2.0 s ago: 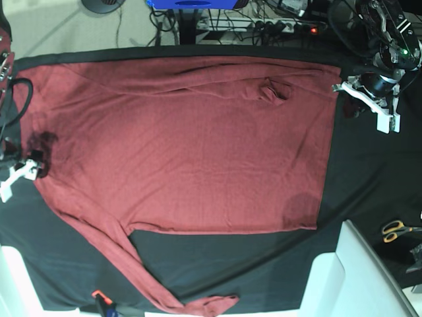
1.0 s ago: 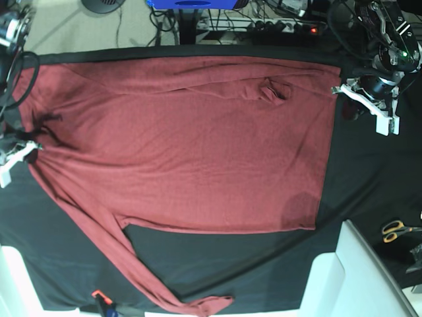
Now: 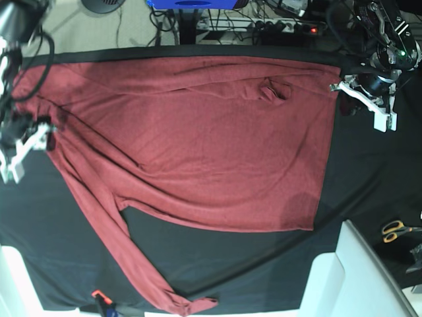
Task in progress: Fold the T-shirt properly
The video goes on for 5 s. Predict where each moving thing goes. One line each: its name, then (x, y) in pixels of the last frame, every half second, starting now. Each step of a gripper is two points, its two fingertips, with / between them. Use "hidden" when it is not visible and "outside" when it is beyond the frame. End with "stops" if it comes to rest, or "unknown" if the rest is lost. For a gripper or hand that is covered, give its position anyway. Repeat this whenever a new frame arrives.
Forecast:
robot's left gripper: (346, 114)/(346, 114) (347, 114)/(346, 114) (349, 114)/(348, 114) (349, 114)/(349, 114) (349, 114)/(348, 114) (350, 116)/(350, 116) (368, 142)/(368, 142) (348, 168)/(334, 175) (337, 170)/(323, 181) (323, 170)/(323, 170) (337, 151)/(336, 152)
robot's right gripper: (51, 150)/(32, 151) (67, 171)/(49, 169) (72, 174)/(54, 171) (74, 178)/(56, 175) (72, 180)/(66, 179) (59, 197)/(58, 197) (61, 194)/(59, 194) (61, 193)/(60, 193) (51, 197)/(50, 196) (55, 196)/(54, 196) (58, 191)/(57, 191)

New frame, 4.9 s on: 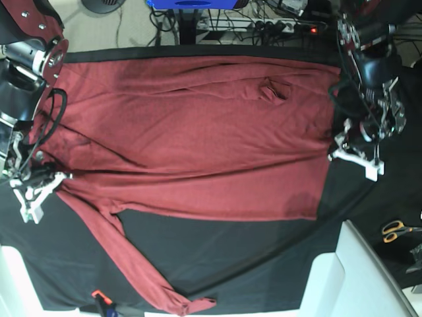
robot's left gripper: (334, 158)/(334, 158) (335, 133)/(335, 133) (366, 157)/(356, 161) (350, 186)/(332, 200) (330, 193)/(311, 206) (321, 192)/(317, 195) (319, 197)/(318, 197) (329, 226)/(328, 226) (337, 228)/(336, 229) (343, 233)/(342, 234) (342, 227)/(341, 227)
robot's right gripper: (58, 190)/(57, 190) (61, 187)/(60, 187) (62, 187)/(60, 187) (60, 188)/(59, 188) (60, 189)/(59, 189) (60, 189)/(59, 189) (60, 190)/(59, 190) (58, 208)/(57, 208) (57, 216)/(56, 216) (67, 217)/(65, 217) (70, 217)/(69, 217)

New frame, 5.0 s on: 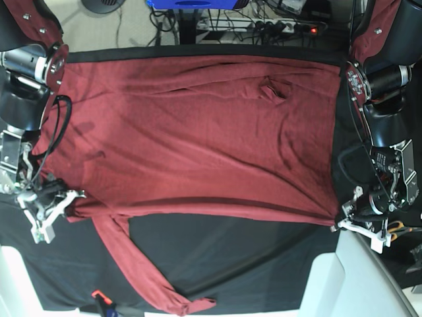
red long-sleeved T-shirt: (181, 145) (180, 145) (175, 135) (172, 129) (171, 127) (170, 124) stops
robot's left gripper: (342, 227)/(341, 227) (342, 222)/(341, 223) (338, 199)/(337, 199) (335, 176)/(334, 176) (351, 169)/(350, 169) (340, 145)/(338, 145) (335, 143)/(334, 143) (337, 144)/(336, 144) (337, 144)/(336, 144) (336, 143)/(334, 143) (335, 140)/(334, 140)
robot's right gripper: (70, 217)/(69, 217) (60, 212)/(59, 212) (61, 197)/(60, 197) (54, 178)/(53, 178) (51, 173)/(49, 173) (54, 157)/(52, 157) (53, 146)/(51, 146) (54, 139)/(53, 139) (55, 137)/(54, 137) (58, 158)/(35, 156) (86, 195)/(65, 196)

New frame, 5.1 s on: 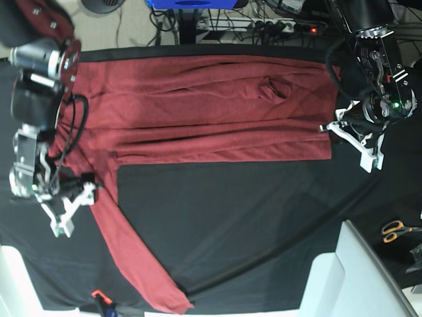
robot's left gripper: (335, 140)/(334, 140) (335, 140)/(334, 140) (335, 140)/(334, 140) (335, 140)/(334, 140) (335, 141)/(334, 142) (335, 140)/(334, 140) (329, 140)/(318, 141) (366, 147)/(341, 151) (394, 81)/(390, 82) (390, 77)/(390, 77) (383, 71)/(383, 71)
robot's right gripper: (93, 200)/(71, 200) (101, 204)/(82, 201) (93, 199)/(92, 199) (82, 188)/(81, 188) (84, 137)/(83, 137) (105, 118)/(104, 118) (111, 125)/(93, 127) (93, 198)/(75, 199) (99, 202)/(84, 199) (96, 197)/(96, 197) (111, 183)/(110, 183)

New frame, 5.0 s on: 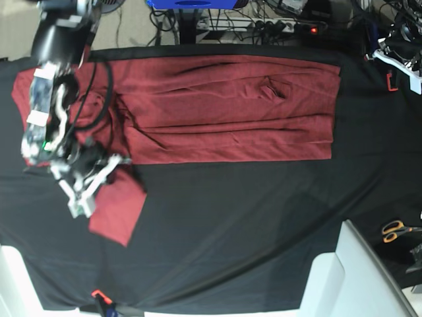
robot's left gripper: (383, 71)/(383, 71) (373, 78)/(373, 78) (373, 76)/(373, 76) (373, 73)/(373, 73) (375, 65)/(375, 65) (375, 65)/(375, 65) (376, 65)/(375, 65) (378, 73)/(378, 73) stops
robot's right gripper: (111, 183)/(110, 183) (185, 140)/(184, 140) (207, 123)/(206, 124) (187, 156)/(167, 163) (165, 179)/(147, 181) (159, 179)/(143, 180) (152, 181)/(151, 181) (240, 119)/(239, 120) (272, 110)/(271, 111) (285, 111)/(284, 112) (292, 114)/(285, 121)

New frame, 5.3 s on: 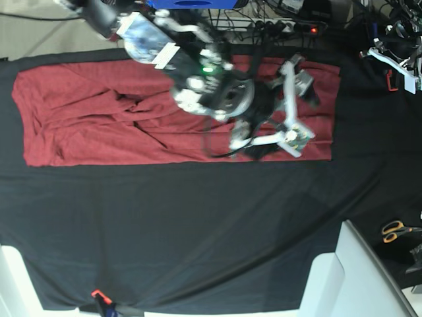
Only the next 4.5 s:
red long-sleeved T-shirt: (173, 110) (173, 110) (173, 110) (173, 110) (173, 110) (171, 110) (162, 110) (146, 110) (132, 111) (122, 111)
robot's left gripper: (378, 72)/(378, 72) (384, 88)/(358, 96) (361, 100)/(337, 110) (341, 109)/(314, 116) (331, 113)/(305, 119) (309, 116)/(290, 120) (288, 107)/(287, 107) (231, 119)/(230, 118) (180, 123)/(179, 122) (147, 129)/(146, 128)
robot's right gripper: (316, 108)/(290, 142) (212, 98)/(180, 121) (199, 92)/(168, 113) (201, 92)/(170, 113) (198, 88)/(168, 108) (198, 89)/(167, 109) (198, 90)/(167, 109) (197, 92)/(167, 112) (165, 115)/(132, 129) (146, 121)/(113, 132)

